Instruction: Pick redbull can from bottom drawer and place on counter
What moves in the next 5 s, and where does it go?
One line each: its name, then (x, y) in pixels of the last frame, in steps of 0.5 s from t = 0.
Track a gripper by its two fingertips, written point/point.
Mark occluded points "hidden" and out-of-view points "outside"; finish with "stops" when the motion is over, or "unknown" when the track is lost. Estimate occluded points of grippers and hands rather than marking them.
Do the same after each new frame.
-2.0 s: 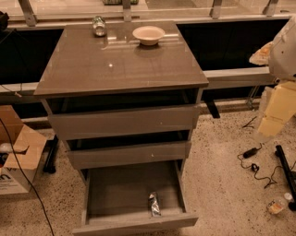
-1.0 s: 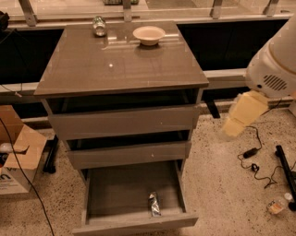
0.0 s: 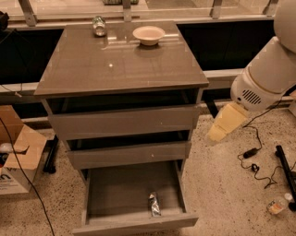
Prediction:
robot gripper: (210, 142)/(246, 91) (194, 145)/(232, 106) (183, 149)/(222, 120) (174, 152)/(215, 130) (165, 153)/(208, 140) (159, 160)/(203, 155) (158, 166)/(203, 167) (155, 172)/(198, 176) (152, 179)/(193, 186) (151, 183)/(189, 194) (148, 184)/(186, 195)

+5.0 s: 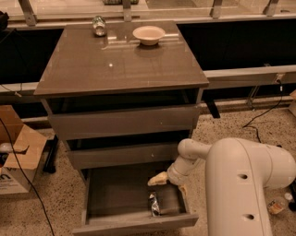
silver Red Bull can: (154, 204) (154, 204) (154, 204) (154, 204) (154, 204) (155, 205) (155, 207) (155, 206) (156, 205) (163, 187) (170, 174)
robot gripper: (148, 184)/(186, 195) (146, 186)/(181, 200) (146, 189)/(178, 206) (143, 194)/(175, 211) (140, 199)/(171, 214) (142, 205)/(168, 215) (148, 210)/(160, 215) (148, 209)/(160, 215) (149, 208)/(161, 214) (157, 190)/(167, 196) (162, 178)/(170, 181)

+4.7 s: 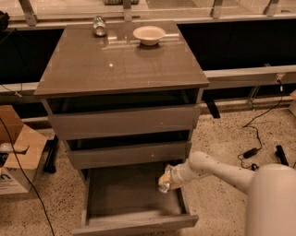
silver Red Bull can: (166, 179) (172, 171) (174, 171) (174, 175) (167, 161) (159, 136) (154, 104) (146, 66) (139, 47) (134, 42) (133, 47)
robot gripper: (160, 183)/(169, 188) (163, 176)/(171, 177) (163, 179)/(171, 177) (162, 185)/(170, 181) (157, 172)/(165, 168) (150, 149)/(159, 144) (146, 118)/(156, 113) (140, 82)/(150, 77) (134, 62)/(144, 57) (129, 55)/(140, 50) (128, 59)/(140, 54)

